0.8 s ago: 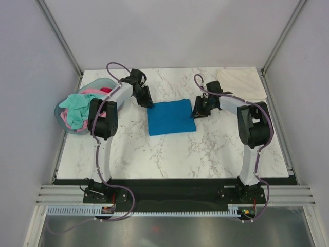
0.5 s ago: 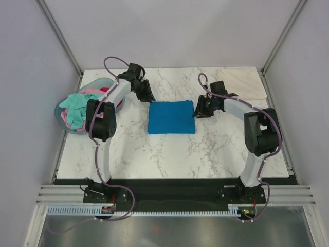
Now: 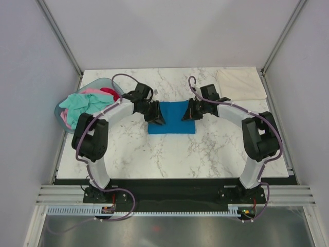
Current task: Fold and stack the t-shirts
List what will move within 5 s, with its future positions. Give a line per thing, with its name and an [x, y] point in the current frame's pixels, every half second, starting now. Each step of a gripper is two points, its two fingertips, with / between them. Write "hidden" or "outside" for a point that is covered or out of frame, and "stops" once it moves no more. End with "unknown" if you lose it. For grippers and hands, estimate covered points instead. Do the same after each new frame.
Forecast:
robot's left gripper: [162, 124]/[164, 123] [157, 128]/[160, 127] [157, 128]/[160, 127] [154, 126]/[157, 125] [152, 131]/[154, 130] [157, 111]/[161, 109] [157, 114]/[160, 113] [156, 114]/[160, 113] [155, 108]/[159, 106] [151, 118]/[155, 116] [152, 121]/[155, 119]
robot's right gripper: [183, 120]/[183, 120] [186, 127]/[186, 127] [173, 124]/[173, 124] [173, 122]/[173, 122] [176, 133]/[176, 133] [186, 112]/[191, 112] [190, 112]/[197, 113] [195, 110]/[195, 110] [192, 109]/[196, 109] [191, 106]/[197, 106] [190, 108]/[195, 107]

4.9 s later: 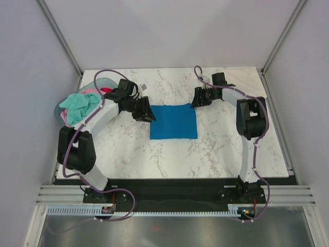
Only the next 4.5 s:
folded blue t-shirt: [174, 121] [186, 117] [198, 113] [217, 105] [230, 90] [236, 86] [238, 85] stops
robot's left gripper: [152, 121]/[155, 120] [152, 121]/[155, 119] [152, 120]/[155, 119] [152, 120]/[155, 119] [152, 120]/[155, 119] [152, 121]/[155, 120] [151, 121]/[155, 120] [152, 118]/[156, 117] [144, 101]/[155, 102] [143, 107]/[154, 110]
robot's right gripper: [191, 107]/[196, 107] [192, 109]/[193, 109] [212, 98]/[212, 98] [232, 88]/[232, 88] [244, 70]/[244, 70] [253, 65]/[253, 65] [254, 73]/[263, 72] [248, 69]/[264, 72] [207, 96]/[221, 100] [208, 101]/[221, 106]

